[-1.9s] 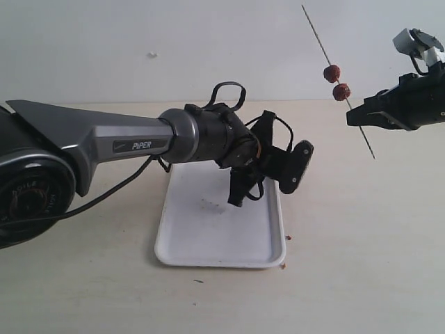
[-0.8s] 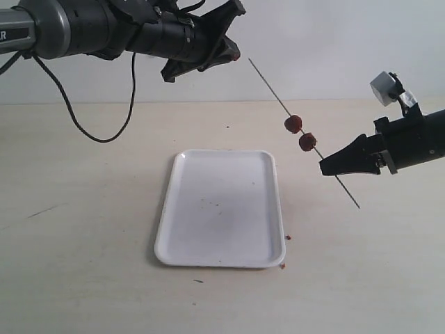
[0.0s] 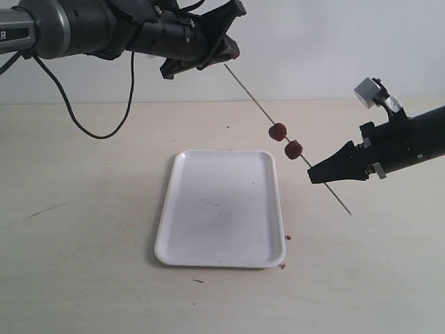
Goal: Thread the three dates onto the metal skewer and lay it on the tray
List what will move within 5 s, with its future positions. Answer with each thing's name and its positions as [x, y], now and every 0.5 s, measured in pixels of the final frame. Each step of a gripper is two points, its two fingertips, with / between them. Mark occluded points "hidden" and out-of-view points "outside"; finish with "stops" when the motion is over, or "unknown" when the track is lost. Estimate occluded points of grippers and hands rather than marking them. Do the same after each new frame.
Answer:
thin metal skewer: [288, 139] [288, 137] [288, 137] [289, 138] [290, 139] [291, 139] [291, 139] [289, 133] [289, 118] [289, 99] [280, 100]
dark red date: [293, 150] [294, 148] [294, 148] [295, 148] [297, 150] [298, 150] [298, 150] [296, 145] [295, 131] [293, 113] [288, 124]
dark red date: [277, 131] [279, 129] [279, 129] [280, 131] [282, 133] [282, 134] [282, 134] [282, 128] [282, 113] [284, 94] [282, 111]
dark red date: [232, 52] [227, 51] [228, 55] [228, 59] [225, 62] [225, 62] [228, 65] [232, 62] [250, 66] [278, 79] [276, 97]
robot's left gripper: [230, 54]/[238, 47] [226, 52]/[234, 46] [227, 58]/[236, 52] [217, 59]/[225, 53] [220, 62]/[228, 56] [222, 65]/[231, 59] [220, 59]/[229, 54] [230, 67]/[239, 62] [242, 66]/[251, 61] [279, 83]/[289, 79] [272, 94]/[309, 81]
robot's right gripper: [309, 177]/[309, 177] [308, 176]/[308, 176] [307, 175]/[308, 175] [309, 178]/[309, 178] [310, 178]/[311, 178] [311, 177]/[312, 177] [311, 177]/[311, 177] [311, 175]/[311, 175] [304, 159]/[304, 159] [299, 140]/[300, 140] [297, 136]/[298, 136]

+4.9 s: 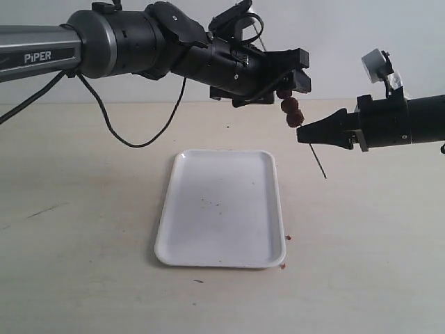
thin metal skewer: [287, 93] [251, 131] [227, 185] [230, 211] [237, 213] [241, 211] [237, 211] [230, 220] stops
dark red date: [295, 118] [260, 146] [229, 198] [231, 220] [239, 220] [242, 213] [236, 210] [231, 219] stops
dark red date: [289, 105] [252, 134] [227, 186] [230, 208] [237, 208] [237, 202] [230, 198] [224, 206] [218, 207] stops
dark red date: [284, 91] [244, 120] [225, 174] [229, 196] [234, 197] [233, 191] [224, 186] [216, 194] [209, 196] stops
robot's left gripper: [275, 97]/[310, 86] [239, 81]/[240, 81] [96, 63]/[97, 63] [85, 47]/[86, 47] [84, 43]/[85, 43] [82, 39]/[83, 39] [72, 29]/[73, 29] [76, 34]/[77, 34] [35, 44]/[36, 44] outside outside
robot's right gripper: [297, 135]/[298, 136] [263, 164]/[264, 164] [228, 212]/[229, 213] [207, 232]/[230, 242] [212, 232]/[247, 240] [207, 248]/[243, 253] [213, 223]/[250, 222] [209, 216]/[245, 229] [235, 144]/[240, 143] outside outside

